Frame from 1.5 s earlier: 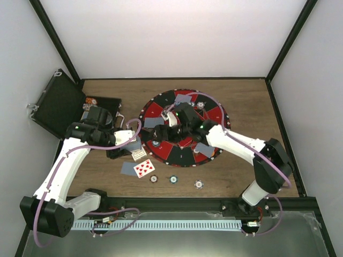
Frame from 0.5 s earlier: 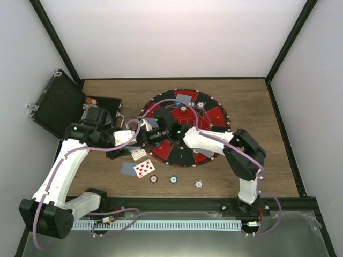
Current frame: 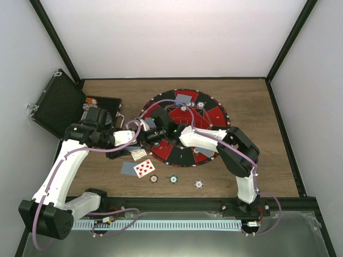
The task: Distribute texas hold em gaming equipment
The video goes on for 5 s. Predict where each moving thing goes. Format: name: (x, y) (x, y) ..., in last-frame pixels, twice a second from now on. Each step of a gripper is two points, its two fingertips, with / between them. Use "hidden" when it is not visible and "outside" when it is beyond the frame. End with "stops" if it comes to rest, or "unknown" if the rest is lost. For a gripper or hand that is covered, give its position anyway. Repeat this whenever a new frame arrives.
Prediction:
blue-backed playing card: (132, 145) (136, 144) (140, 143) (144, 143) (159, 131) (177, 108) (182, 99) stops
robot's right gripper: (124, 144)/(131, 146) (130, 143)/(137, 144) (134, 142)/(138, 143) (139, 142)/(141, 142) (151, 132)/(151, 132) (179, 95)/(179, 95) (180, 95)/(182, 96) (185, 91)/(193, 94) (181, 90)/(197, 95) (156, 121)/(172, 124) (143, 137)/(156, 141)

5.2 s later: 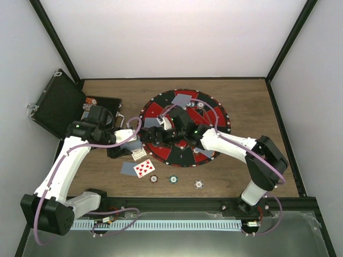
blue-backed playing card: (132, 143) (132, 144) (132, 145) (133, 145) (137, 144) (141, 144) (144, 144) (165, 137) (192, 143) (204, 149) (205, 151)
robot's right gripper: (141, 140)/(153, 144) (139, 140)/(151, 144) (129, 145)/(139, 148) (126, 146)/(135, 149) (134, 144)/(141, 146) (137, 143)/(143, 145) (141, 143)/(143, 144) (158, 135)/(158, 135) (202, 140)/(202, 140) (206, 147)/(207, 147) (209, 145)/(217, 149)

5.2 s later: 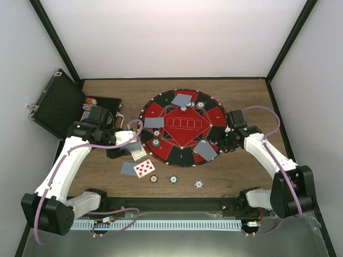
blue-backed playing card with black pips: (132, 144) (132, 144) (132, 145) (133, 145) (138, 144) (147, 142) (154, 139) hidden hidden hidden hidden
robot's right gripper: (211, 138)/(222, 144) (165, 136)/(177, 141) (132, 145)/(141, 148) (127, 146)/(136, 150) (138, 143)/(145, 146) (143, 141)/(143, 141) (164, 133)/(164, 133) (179, 112)/(179, 112) (175, 121)/(175, 120) (170, 135)/(177, 118) (171, 116)/(189, 104)

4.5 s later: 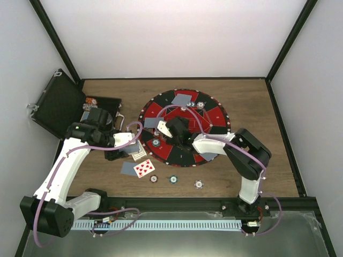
blue-backed playing card with red pips: (131, 146) (131, 145) (130, 145) (130, 145) (131, 145) (131, 145) (131, 145) (131, 145) (131, 145) (136, 144) (145, 140)
robot's right gripper: (170, 135)/(177, 118) (173, 113)/(191, 103) (162, 119)/(175, 118) (142, 141)/(151, 143) (128, 143)/(135, 146) (128, 143)/(134, 146) (134, 143)/(138, 144) (135, 142)/(142, 144) (128, 145)/(135, 147) (136, 142)/(140, 144) (142, 141)/(143, 141)

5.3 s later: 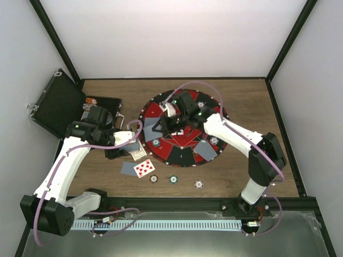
blue-backed playing card with red pips: (153, 132) hidden hidden (185, 135) hidden (185, 129) (186, 128) (186, 127) (186, 127) hidden hidden
robot's right gripper: (153, 129)/(153, 129) (182, 115)/(183, 114) (178, 120)/(179, 118) (174, 125)/(179, 121) (179, 148)/(186, 145) (184, 144)/(191, 142) (184, 143)/(190, 141) (178, 137)/(185, 136) (169, 133)/(183, 131) (144, 138)/(157, 137) (130, 141)/(140, 142)

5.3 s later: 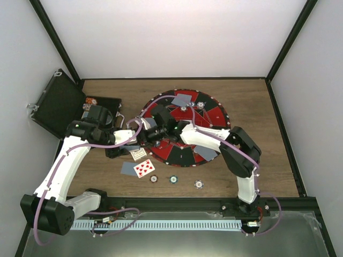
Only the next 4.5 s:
blue-backed playing card: (131, 143) (134, 143) (138, 143) (141, 142) (143, 142) (150, 141) (176, 120) hidden hidden (195, 127)
robot's right gripper: (124, 144)/(133, 146) (126, 145)/(134, 147) (135, 142)/(141, 144) (134, 141)/(141, 143) (136, 140)/(140, 141) (144, 137)/(144, 137) (174, 115)/(174, 115) (193, 113)/(193, 113) (188, 123)/(192, 117) (179, 132)/(193, 121)

